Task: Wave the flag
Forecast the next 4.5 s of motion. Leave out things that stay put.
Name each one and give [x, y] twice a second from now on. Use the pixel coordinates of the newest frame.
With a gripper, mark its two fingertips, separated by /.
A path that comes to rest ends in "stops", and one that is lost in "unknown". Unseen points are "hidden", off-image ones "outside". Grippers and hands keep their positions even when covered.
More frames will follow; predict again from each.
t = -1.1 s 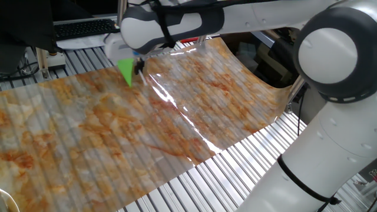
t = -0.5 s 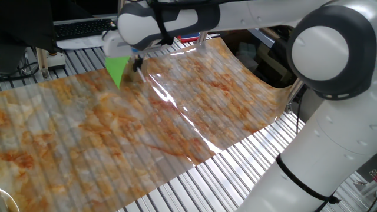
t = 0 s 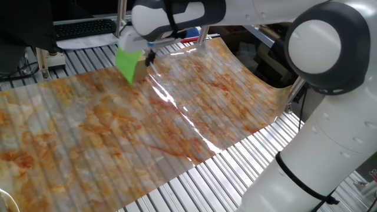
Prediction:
green flag on white stick: [131, 59] [141, 51] [143, 49] [141, 55] [132, 60] [119, 63] [116, 61] [121, 54] [124, 47] [125, 45]
gripper: [148, 65]/[147, 65] [162, 59]/[162, 59] [166, 58]/[165, 58] [156, 62]/[156, 62] [142, 69]/[142, 69] [128, 71]/[127, 71] [131, 66]/[131, 66] [138, 55]/[137, 55] [140, 52]/[139, 52] [138, 51]/[137, 51]

